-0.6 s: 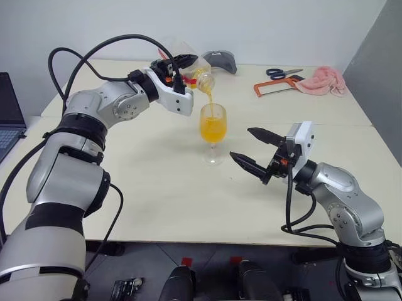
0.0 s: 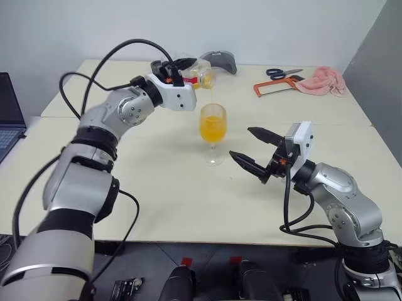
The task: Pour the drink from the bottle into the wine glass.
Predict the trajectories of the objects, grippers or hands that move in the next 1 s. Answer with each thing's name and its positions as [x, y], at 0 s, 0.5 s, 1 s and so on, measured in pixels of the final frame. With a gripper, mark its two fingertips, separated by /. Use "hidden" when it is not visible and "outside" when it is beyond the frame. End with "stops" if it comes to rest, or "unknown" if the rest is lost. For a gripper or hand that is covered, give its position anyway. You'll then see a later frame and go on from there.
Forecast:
clear plastic bottle of orange drink: [190, 71] [152, 102] [129, 129]
left gripper: [197, 60]/[188, 82] [138, 98]/[163, 100] [114, 124]/[137, 124]
right gripper: [247, 129]/[229, 151] [229, 139]/[214, 167] [207, 142]/[190, 168]

